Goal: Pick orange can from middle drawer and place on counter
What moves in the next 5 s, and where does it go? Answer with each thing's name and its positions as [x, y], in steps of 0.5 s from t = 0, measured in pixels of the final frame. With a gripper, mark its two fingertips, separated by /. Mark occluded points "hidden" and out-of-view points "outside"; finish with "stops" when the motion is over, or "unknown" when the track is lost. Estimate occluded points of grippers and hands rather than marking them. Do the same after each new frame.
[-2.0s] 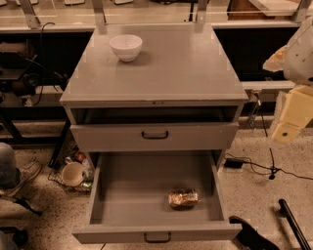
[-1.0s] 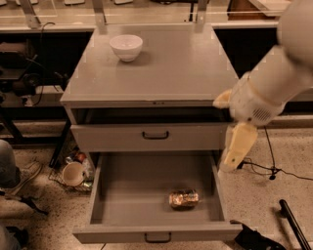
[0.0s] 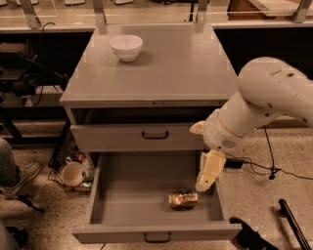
robot gripper: [200, 189]/[190, 129] [191, 200]/[184, 144] [186, 203]/[182, 150] [189, 201]/[185, 149] [190, 202]/[187, 152] [191, 204]/[188, 156] [190, 206]/[187, 160] [189, 208]/[185, 163] [187, 210]/[184, 166] [186, 212]/[183, 170] [185, 215]/[181, 173]

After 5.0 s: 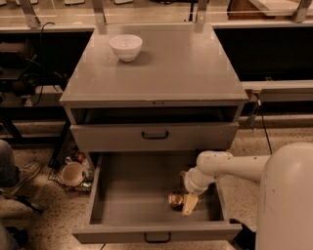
orange can: [183, 199] [183, 199] [181, 202] [181, 199] [185, 187] [190, 174] [194, 167] [203, 152] [208, 139] [220, 110] [232, 83]
robot gripper: [185, 215]/[181, 173] [183, 212]/[180, 185] [180, 211]/[179, 192] [181, 208]/[179, 189] [187, 197]/[184, 176] [192, 186]/[188, 163] [195, 179]/[192, 156] [203, 164]/[200, 141] [208, 152]/[205, 128] [219, 124]/[216, 97] [230, 100]/[227, 69]

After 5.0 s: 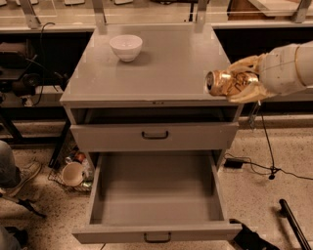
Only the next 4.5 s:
orange can: [232, 83] [228, 78] [215, 68] [202, 65] [189, 62] [176, 62] [163, 65] [158, 67] [155, 69] [153, 71]
robot gripper: [230, 100]/[227, 69] [227, 93]/[224, 64] [216, 82]/[213, 55] [202, 77]/[199, 53] [188, 72]/[185, 51] [174, 70]/[172, 51] [162, 74]/[159, 53] [158, 75]/[154, 55] [155, 78]/[151, 57] [153, 80]/[149, 60]

